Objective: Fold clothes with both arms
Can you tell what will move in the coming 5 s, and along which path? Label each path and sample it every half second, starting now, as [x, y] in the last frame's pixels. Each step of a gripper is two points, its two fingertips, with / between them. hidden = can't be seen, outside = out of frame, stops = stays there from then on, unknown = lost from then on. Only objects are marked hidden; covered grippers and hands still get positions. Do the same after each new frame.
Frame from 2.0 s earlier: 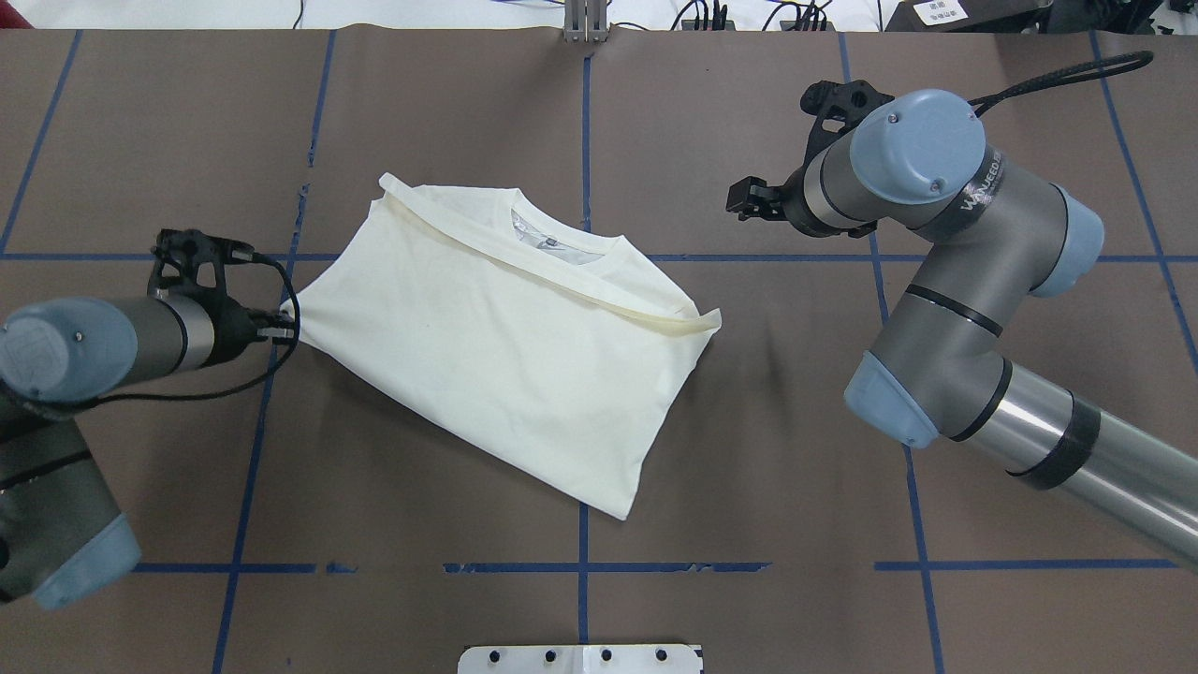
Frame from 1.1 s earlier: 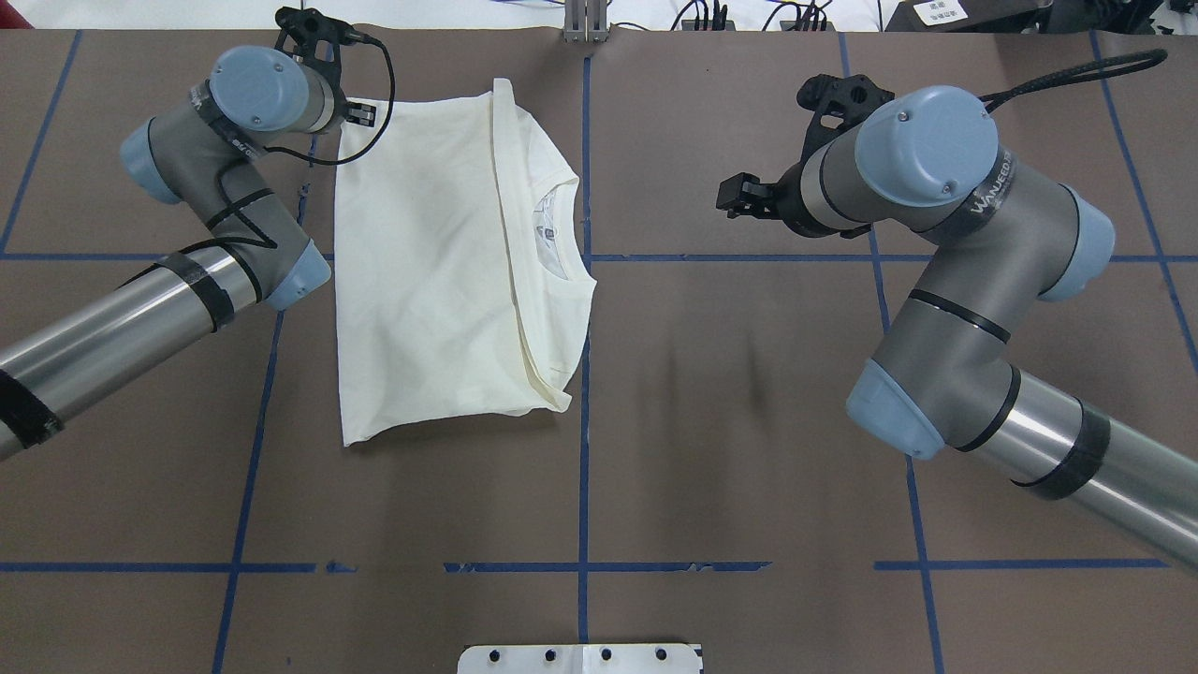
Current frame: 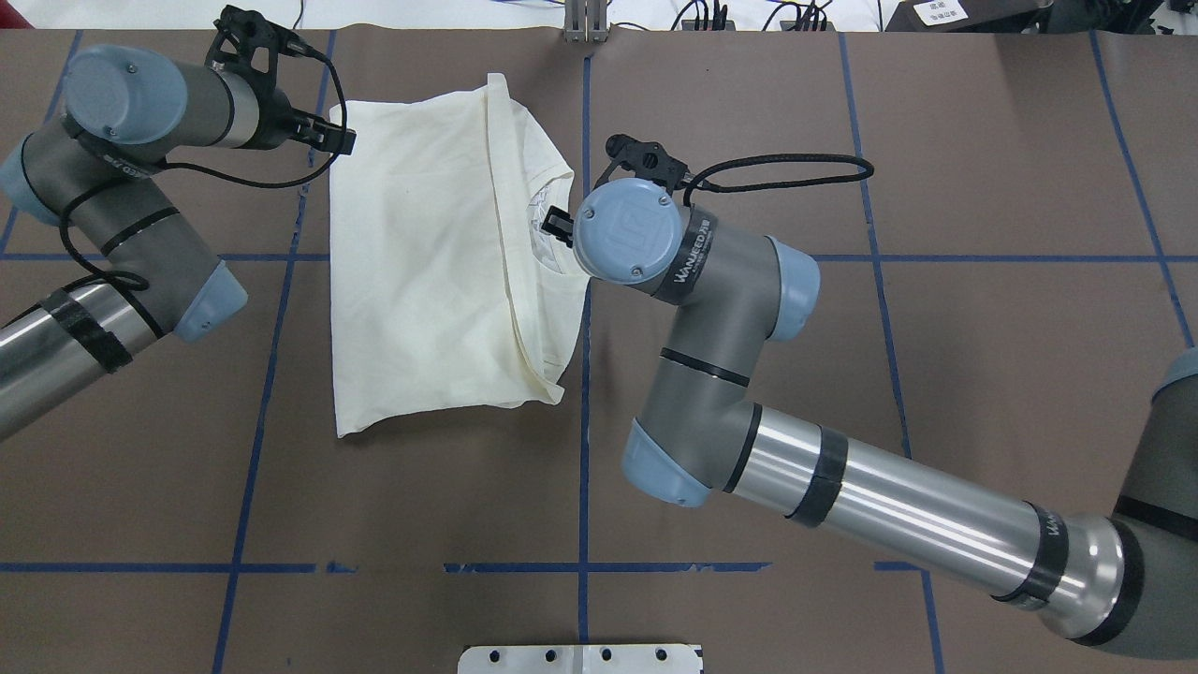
cream T-shirt: [449, 258] [449, 258] [449, 258] [449, 258] [449, 258] [449, 258] [491, 281] [554, 314] [569, 320] stops
robot's left gripper: [291, 110]/[351, 137] [287, 113]/[347, 140] [283, 117]/[343, 144] [279, 119]/[339, 146] [280, 120]/[340, 146] [280, 120]/[340, 146] [282, 124]/[342, 149] [283, 130]/[343, 154] [296, 153]/[354, 173] [229, 226]/[289, 239] [207, 242]/[267, 256]
robot's right gripper: [571, 237]/[633, 265] [545, 252]/[593, 271] [546, 276]/[581, 288] [553, 289]/[584, 299] [560, 294]/[591, 303] [572, 297]/[577, 298] [601, 305]/[602, 306] [693, 362]/[695, 363] [680, 374]/[716, 381] [641, 412]/[713, 414] [616, 451]/[684, 440]

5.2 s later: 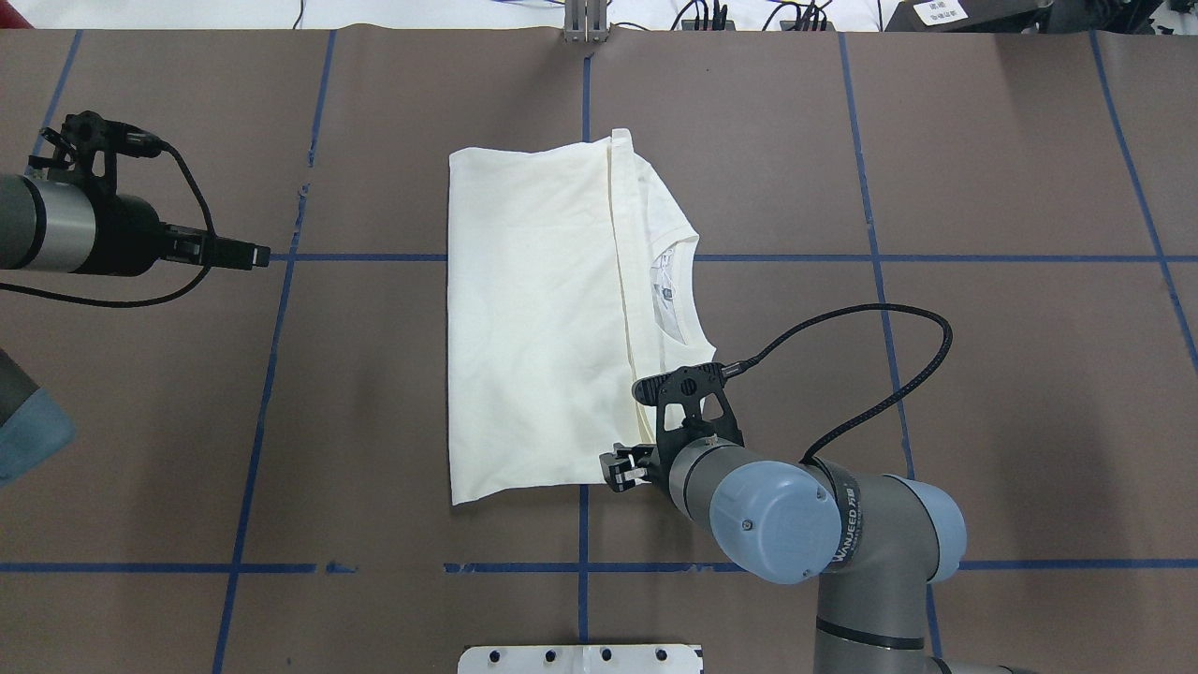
robot's left gripper: [207, 242]/[267, 256] [206, 242]/[267, 256] [206, 242]/[267, 256] [206, 242]/[267, 256] [206, 242]/[267, 256] [207, 242]/[267, 256] [221, 254]/[281, 265] [314, 339]/[374, 325] [417, 454]/[458, 425] [471, 509]/[509, 478] [469, 516]/[509, 486]
robot's right gripper: [617, 453]/[682, 436] [640, 453]/[685, 433] [647, 460]/[686, 442] [663, 452]/[664, 452] [686, 451]/[687, 451] [703, 462]/[715, 460] [663, 457]/[719, 451] [664, 427]/[733, 433] [676, 398]/[743, 413] stops

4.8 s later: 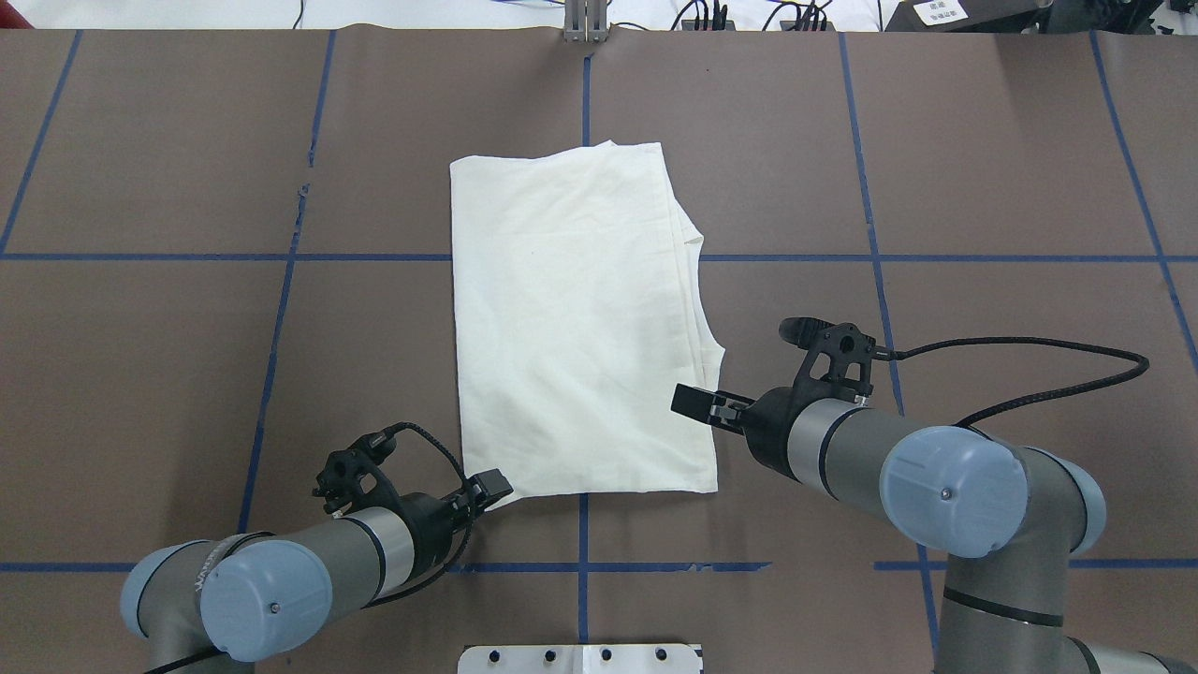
cream T-shirt: [582, 326] [582, 326] [582, 326] [582, 326] [582, 326] [582, 326] [582, 326] [582, 326] [582, 326] [578, 339] [570, 362]
robot's left gripper: [470, 514]/[509, 484] [469, 516]/[508, 487] [479, 508]/[501, 492] [494, 500]/[496, 499] [497, 499]/[498, 498] [496, 498]/[498, 497] [496, 499]/[498, 497] [496, 499]/[498, 498] [496, 499]/[498, 498] [498, 498]/[500, 497] [468, 521]/[470, 519]
robot's right gripper: [678, 395]/[744, 411] [678, 394]/[745, 411] [680, 395]/[746, 411] [682, 392]/[743, 419] [673, 407]/[728, 441] [649, 450]/[699, 487] [648, 454]/[695, 491] [649, 454]/[688, 485] [663, 465]/[665, 466] [651, 451]/[653, 452] [661, 476]/[663, 478]

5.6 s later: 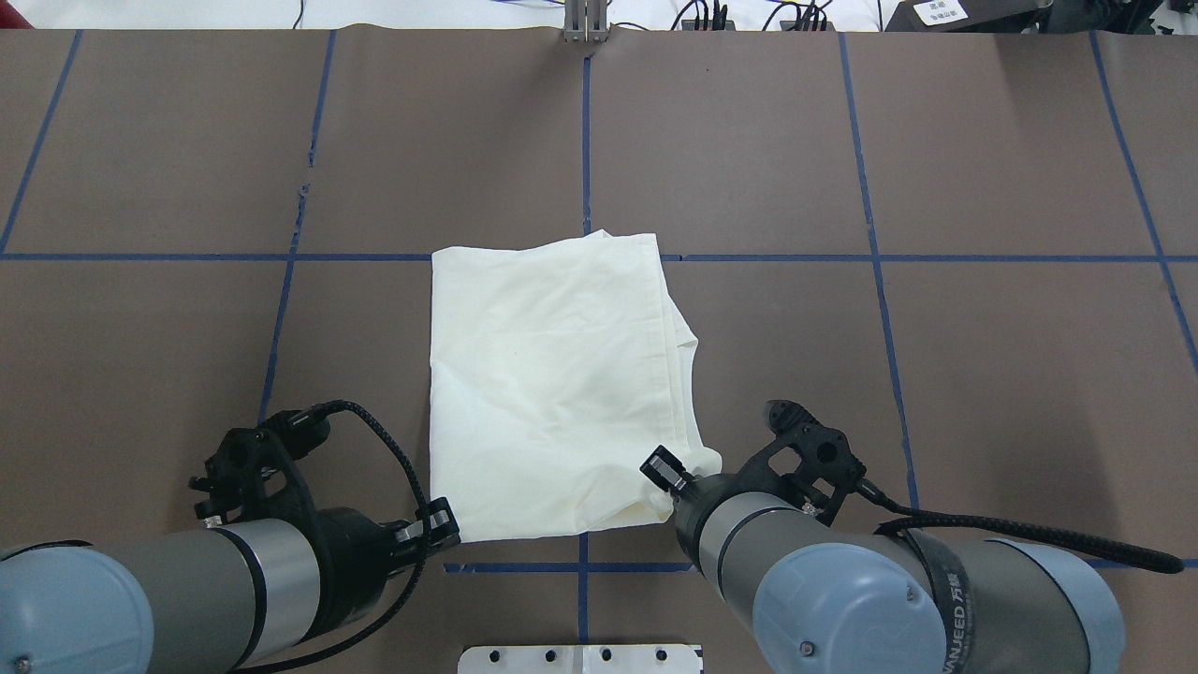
cream T-shirt: [562, 389] [560, 364] [564, 351] [565, 343] stops
robot's left gripper: [451, 530]/[453, 529] [450, 467]/[453, 466] [453, 367]/[455, 366] [453, 309]/[456, 308] [469, 293]/[471, 292] [468, 296]/[470, 295] [467, 298]/[469, 297] [463, 296]/[470, 294] [418, 278]/[483, 274] stops
robot's right gripper: [675, 482]/[677, 483] [680, 433]/[682, 435] [669, 350]/[671, 352] [645, 296]/[646, 298] [641, 283]/[643, 285] [630, 279]/[631, 281] [636, 282]/[637, 283] [632, 278]/[637, 282] [595, 271]/[643, 297] [578, 316]/[642, 332] [606, 297]/[669, 307]

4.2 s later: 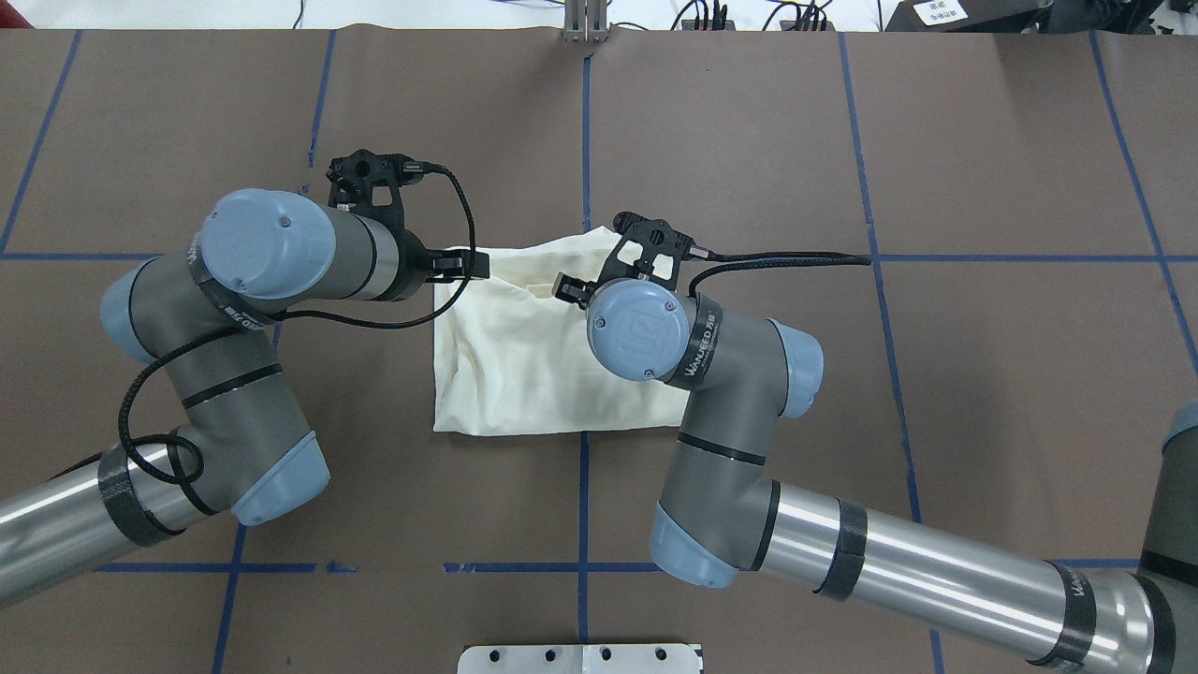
cream T-shirt: [565, 337] [565, 337] [565, 337] [565, 337] [565, 337] [565, 337] [565, 337] [554, 342] [539, 349] [528, 354] [528, 354]
robot's left gripper: [411, 272]/[479, 271] [411, 272]/[479, 270] [411, 273]/[479, 270] [415, 283]/[482, 280] [428, 345]/[485, 339] [466, 375]/[481, 373] [469, 378]/[474, 377] [436, 386]/[437, 386] [411, 394]/[412, 394] [407, 385]/[449, 380] [440, 379]/[500, 366]
robot's right gripper: [581, 292]/[643, 316] [584, 320]/[649, 331] [628, 273]/[691, 283] [649, 210]/[711, 230] [642, 188]/[705, 211] stops

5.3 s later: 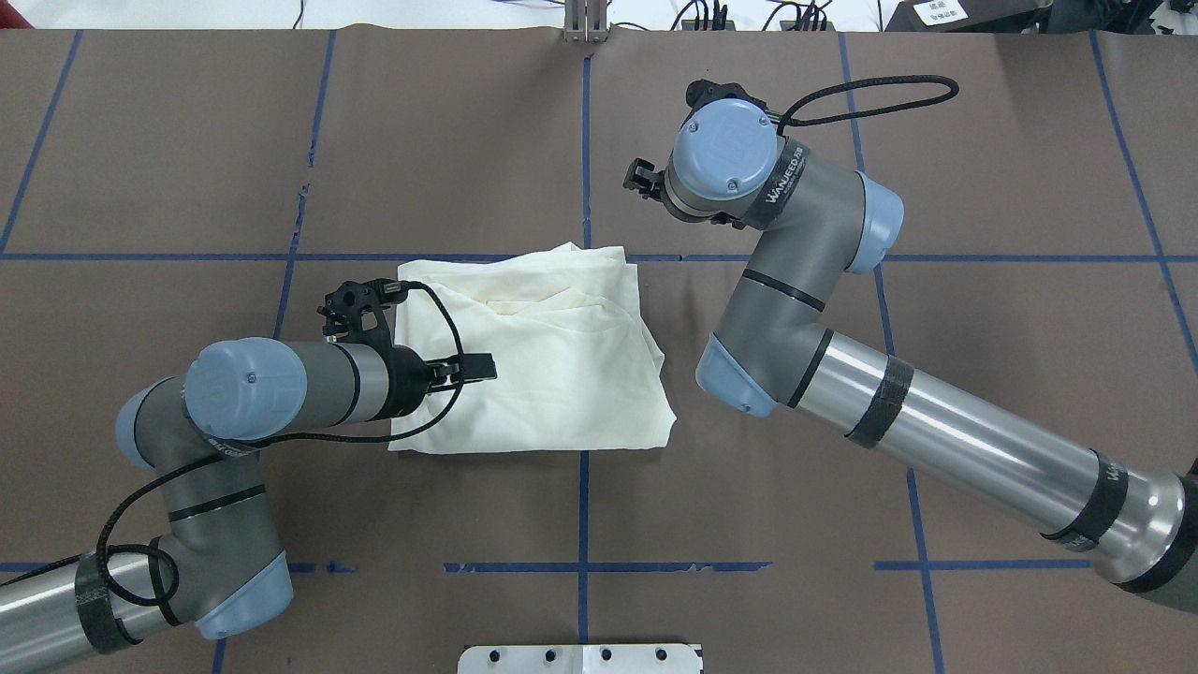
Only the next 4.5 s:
robot's left gripper: [433, 383]/[493, 370] [413, 391]/[472, 378] [418, 378]/[479, 366] [437, 331]/[499, 320] [424, 323]/[485, 315] [403, 318]/[464, 313] [386, 287]/[448, 288] [354, 283]/[420, 291] [249, 286]/[324, 301] [24, 245]/[99, 283]
robot's right gripper: [649, 194]/[712, 217] [650, 195]/[713, 218] [651, 196]/[714, 218] [651, 196]/[714, 219] [651, 196]/[714, 219] [651, 196]/[714, 218] [652, 199]/[715, 220] [710, 197]/[779, 208] [867, 206]/[946, 201] [1130, 245]/outside

